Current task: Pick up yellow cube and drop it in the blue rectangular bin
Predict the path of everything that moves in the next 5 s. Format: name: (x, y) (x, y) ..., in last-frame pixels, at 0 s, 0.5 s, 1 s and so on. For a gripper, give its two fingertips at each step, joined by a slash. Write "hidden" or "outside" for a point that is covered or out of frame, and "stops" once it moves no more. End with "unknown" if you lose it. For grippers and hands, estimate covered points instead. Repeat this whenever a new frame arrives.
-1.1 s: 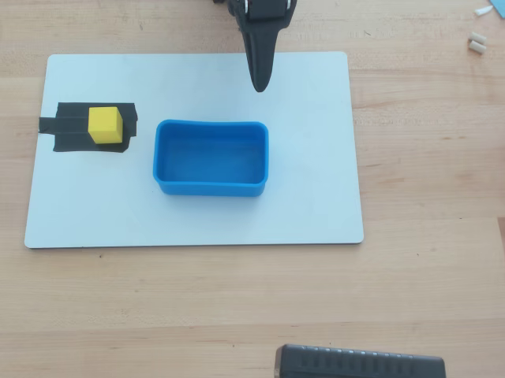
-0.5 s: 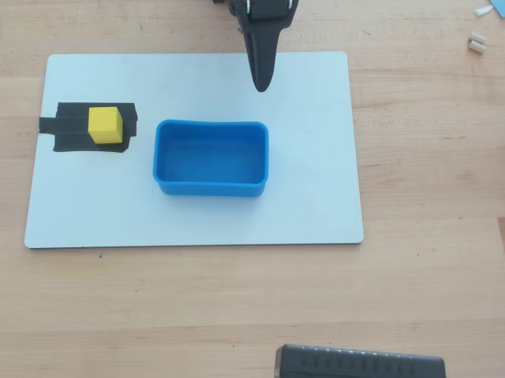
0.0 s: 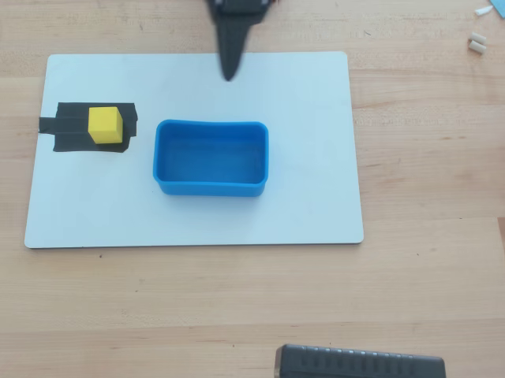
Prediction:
yellow cube: (105, 125) (105, 125) (105, 123) (105, 119) (106, 115) (136, 102) (222, 128) (210, 153) (208, 166) stops
gripper: (228, 79)/(228, 79) (146, 87)/(146, 87) (105, 95)/(104, 113) (103, 101)/(100, 139) (103, 108)/(100, 130) (134, 92)/(128, 117) (215, 120)/(215, 144) (205, 141)/(203, 163) (217, 119)/(217, 144) (236, 69)/(236, 69) (234, 89)/(234, 89)

